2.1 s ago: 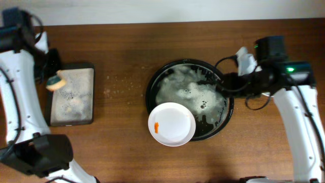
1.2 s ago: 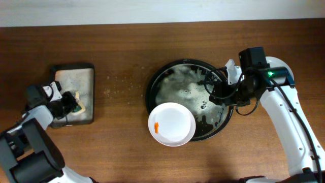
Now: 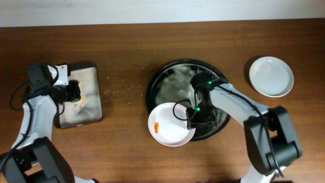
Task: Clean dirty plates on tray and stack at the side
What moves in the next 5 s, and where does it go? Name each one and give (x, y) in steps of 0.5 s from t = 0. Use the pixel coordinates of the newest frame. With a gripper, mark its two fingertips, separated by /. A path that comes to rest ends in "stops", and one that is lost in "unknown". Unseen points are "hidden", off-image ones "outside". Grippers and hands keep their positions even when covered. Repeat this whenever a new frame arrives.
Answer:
green and yellow sponge: (77, 92) (94, 85) (134, 83) (155, 84) (169, 87) (179, 90) (180, 93) (180, 96) (178, 95) (174, 89) (175, 86)
pinkish white plate: (172, 124) (186, 109) (188, 110) (188, 112) (187, 106) (188, 102) (189, 102) (190, 102) (191, 102) (196, 102) (204, 99)
robot's left gripper: (77, 90)/(77, 90) (94, 84)/(94, 84) (134, 78)/(134, 78) (155, 82)/(155, 82) (167, 83)/(167, 83) (186, 97)/(186, 97) (184, 96)/(184, 96) (179, 87)/(179, 87) (177, 96)/(177, 96) (169, 81)/(169, 81) (169, 80)/(169, 80)
robot's right gripper: (188, 129)/(196, 128) (209, 106)/(209, 106) (212, 111)/(213, 111) (205, 105)/(212, 105) (208, 107)/(209, 107) (211, 106)/(212, 106) (212, 106)/(213, 106) (213, 106)/(213, 106) (213, 106)/(213, 106) (216, 108)/(216, 108) (236, 89)/(236, 89)

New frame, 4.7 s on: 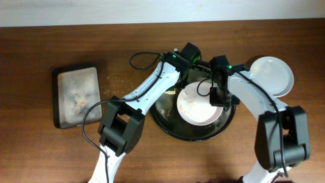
green and yellow sponge: (174, 86) (177, 85) (188, 91) (189, 104) (193, 103) (194, 104) (189, 104) (183, 96) (192, 101) (187, 99) (181, 93)
pinkish white plate: (200, 103) (207, 96) (205, 96) (207, 97) (208, 95) (209, 94) (209, 95) (210, 95) stops
robot's left gripper: (171, 82)/(171, 82) (180, 81)/(180, 81) (193, 89)/(193, 89) (192, 103)/(192, 103) (189, 92)/(189, 92) (197, 103)/(197, 103) (192, 103)/(192, 103) (190, 95)/(190, 95) (202, 104)/(202, 104) (185, 93)/(185, 93) (181, 96)/(181, 96)
robot's right gripper: (224, 104)/(224, 104) (228, 90)/(228, 90) (226, 91)/(226, 91) (225, 93)/(225, 93) (227, 92)/(228, 92) (228, 91)/(228, 91) (228, 91)/(228, 91) (229, 91)/(229, 91) stops

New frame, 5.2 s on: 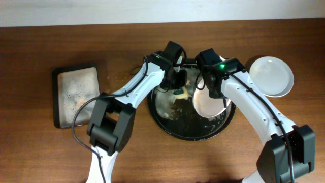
green and yellow sponge: (181, 91) (182, 92) (183, 94) (182, 94) (180, 93) (189, 93) (191, 96) (191, 101) (189, 98) (192, 94) (185, 95)
pinkish white plate: (212, 95) (212, 95) (213, 95) (214, 95) (215, 95) (214, 93) (214, 93) (215, 93) (220, 100) (220, 98) (218, 93)
robot's left gripper: (184, 87)/(184, 87) (208, 91)/(208, 91) (203, 99)/(203, 99) (182, 90)/(182, 90) (181, 90)/(181, 90) (191, 90)/(192, 90) (207, 102)/(207, 102) (193, 97)/(193, 97) (191, 96)/(191, 96) (196, 92)/(196, 92) (189, 93)/(190, 93)
robot's right gripper: (231, 91)/(231, 91) (232, 91)/(232, 91) (232, 90)/(233, 90) (233, 91)/(233, 91) (226, 85)/(226, 85) (228, 82)/(228, 82) (230, 82)/(230, 81) (230, 86)/(234, 85) (240, 98)/(250, 103) (238, 106)/(239, 106) (241, 92)/(241, 92)

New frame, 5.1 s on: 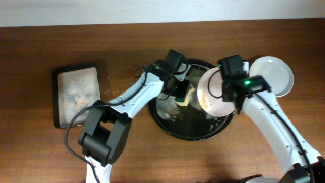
green and yellow sponge: (184, 96) (176, 92) (177, 93) (177, 93) (177, 92) (177, 92) (178, 93) (178, 94) (175, 96) (170, 97) (157, 101)
pinkish white plate: (218, 92) (225, 82) (226, 81) (228, 81) (232, 82) (243, 81) (260, 78) (272, 76) stops
robot's left gripper: (185, 93)/(187, 93) (173, 88)/(178, 89) (171, 89)/(178, 89) (166, 89)/(177, 90) (166, 88)/(178, 89) (167, 87)/(179, 89) (169, 87)/(181, 89) (176, 87)/(186, 90) (177, 93)/(177, 93) (171, 95)/(171, 95) (157, 98)/(157, 98)
robot's right gripper: (241, 90)/(241, 90) (242, 81)/(242, 81) (242, 80)/(242, 80) (242, 81)/(242, 81) (246, 88)/(246, 88) (288, 93)/(288, 94) (284, 86)/(292, 95) (260, 79)/(270, 87) (259, 83)/(269, 90) stops

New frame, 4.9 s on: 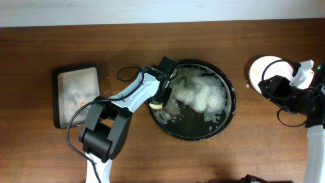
green and yellow sponge: (158, 101) (153, 103) (146, 104) (144, 101) (143, 90) (96, 95) (77, 98) (76, 96) stops
round black tray: (192, 100) (188, 100) (180, 100) (175, 101) stops
robot's left gripper: (158, 98)/(158, 98) (150, 99)/(150, 99) (145, 101)/(145, 101) (139, 103)/(139, 103) (156, 85)/(156, 85) (76, 80)/(76, 80) (72, 99)/(82, 95) (66, 84)/(83, 81) (54, 92)/(88, 93) stops
robot's right gripper: (260, 84)/(269, 90) (260, 83)/(269, 90) (260, 83)/(269, 90) (260, 83)/(269, 90) (260, 83)/(270, 90) (260, 83)/(270, 90) (260, 84)/(269, 91) (245, 85)/(258, 88) (203, 104)/(224, 93) (230, 104)/(261, 91) (221, 120)/(248, 113)

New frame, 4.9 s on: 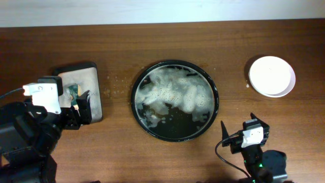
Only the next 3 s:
robot's left gripper: (54, 92)/(88, 93) (54, 92)/(88, 93) (59, 85)/(94, 88) (68, 115)/(99, 112) (78, 118)/(105, 116) stops

